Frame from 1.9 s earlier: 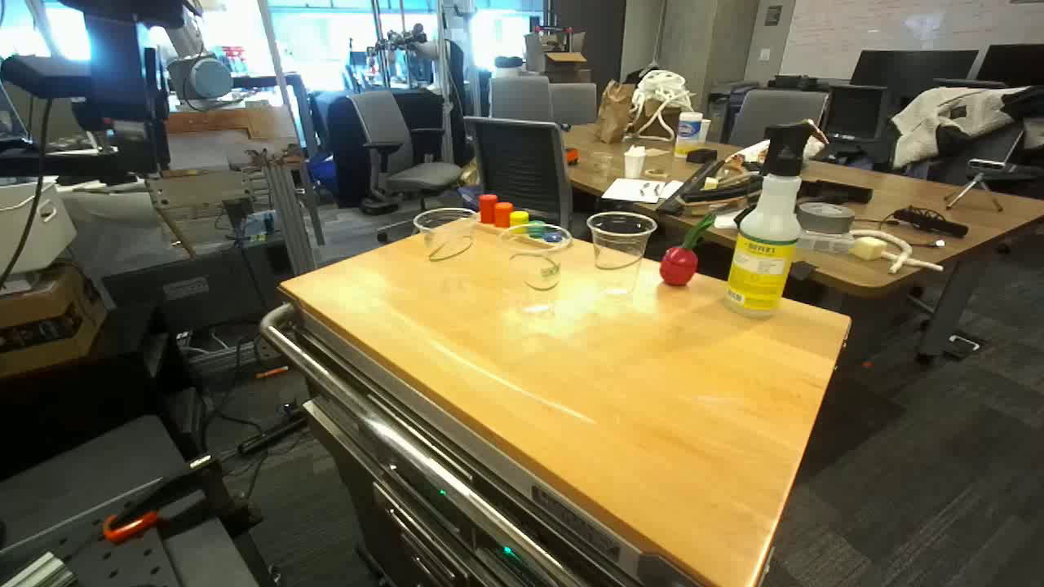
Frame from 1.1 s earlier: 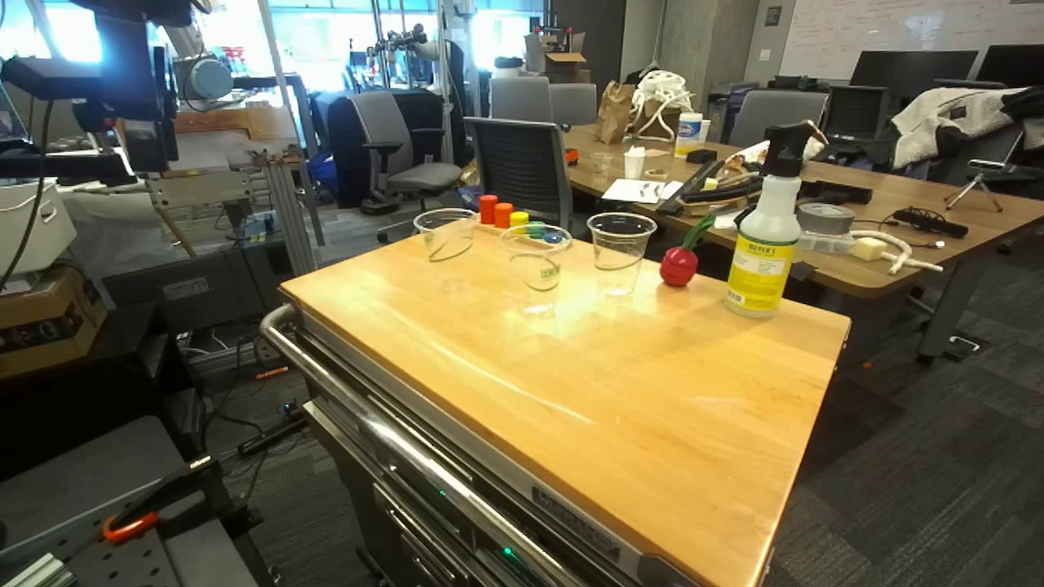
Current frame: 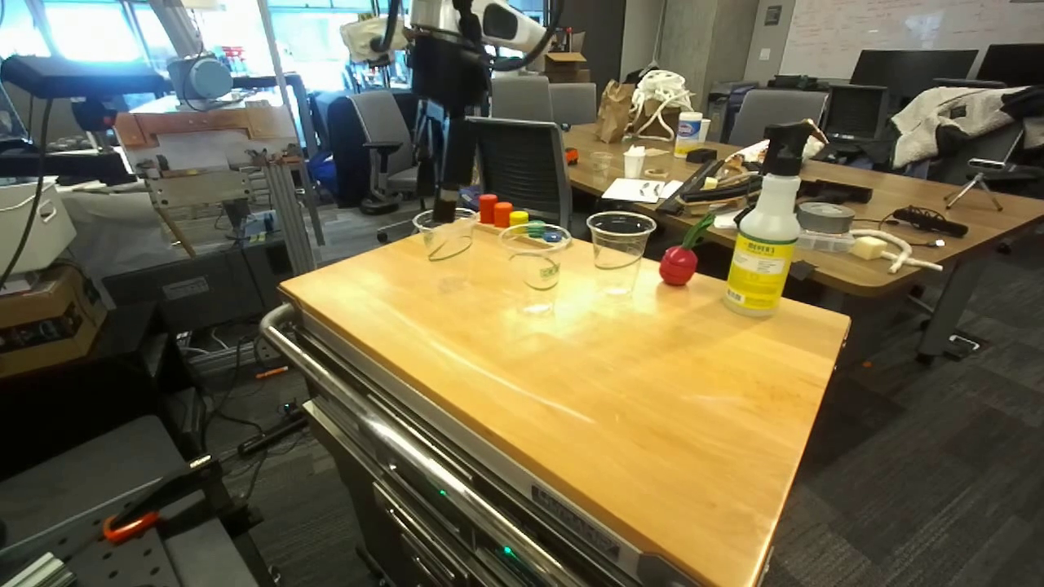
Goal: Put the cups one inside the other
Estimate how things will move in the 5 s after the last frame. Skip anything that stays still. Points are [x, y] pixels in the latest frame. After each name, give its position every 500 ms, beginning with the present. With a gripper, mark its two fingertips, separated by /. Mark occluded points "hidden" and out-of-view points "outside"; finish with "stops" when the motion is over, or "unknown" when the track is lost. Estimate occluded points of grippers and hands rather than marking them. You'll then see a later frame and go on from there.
clear plastic cup: [537, 269] [537, 269] [536, 269] [530, 267] [520, 237] [511, 207] [494, 175] [441, 145] [429, 161] [431, 184] [440, 202]
gripper: [445, 224]/[427, 201] [514, 243]/[496, 225] [526, 268]/[511, 249] [527, 280]/[520, 268] [521, 268]/[521, 267] [520, 256]/[520, 255] [496, 161]/[496, 160] [437, 137]/[437, 136] [426, 151]/[426, 150] [428, 179]/[428, 178] [444, 198]/[444, 196]

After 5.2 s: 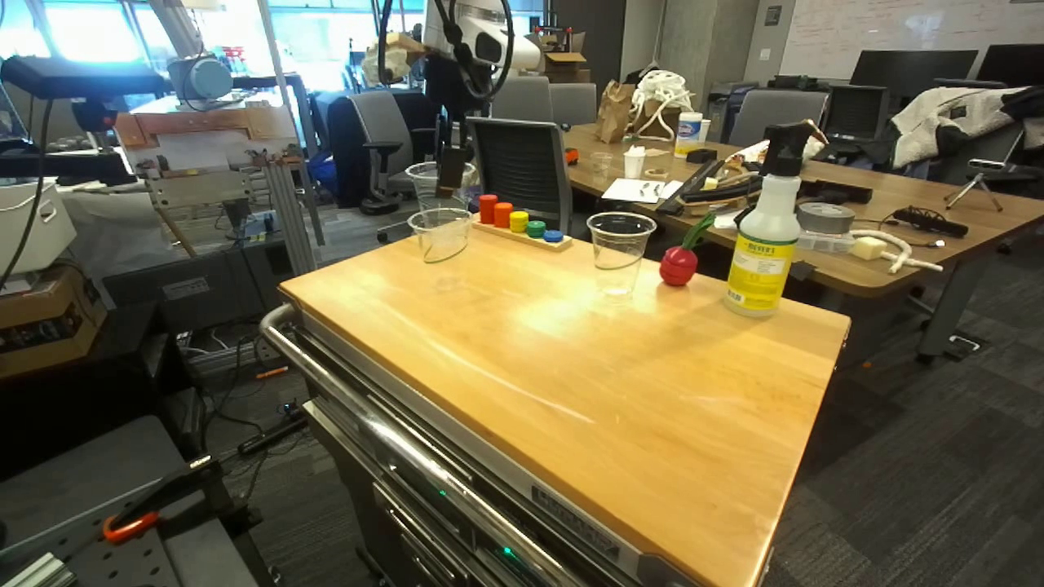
clear plastic cup: [444, 209] [446, 243] stops
clear plastic cup: [618, 254] [618, 254] [618, 254] [618, 254] [618, 254] [618, 254] [612, 254] [602, 250] [590, 240] [555, 196] [491, 113]
gripper: [444, 203]/[444, 201] [444, 212]/[439, 199] [471, 199]/[460, 176] [555, 215]/[549, 190] [593, 238]/[591, 212] [605, 238]/[606, 213] [596, 260]/[597, 242] [596, 252]/[596, 249] [598, 237]/[598, 235] [551, 163]/[552, 162] [484, 66]/[484, 64]

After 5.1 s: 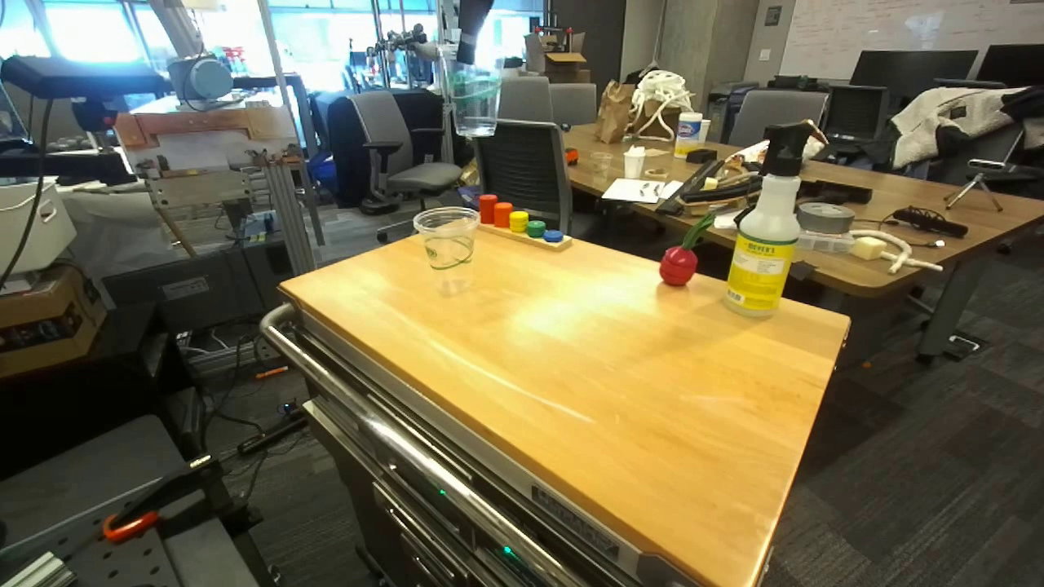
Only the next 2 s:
clear plastic cup: [475, 91] [436, 133] [439, 170] [445, 207] [449, 235]
gripper: [466, 65]/[467, 63] [427, 105]/[427, 103] [423, 150]/[423, 148] [435, 174]/[435, 172] [436, 190]/[436, 177]

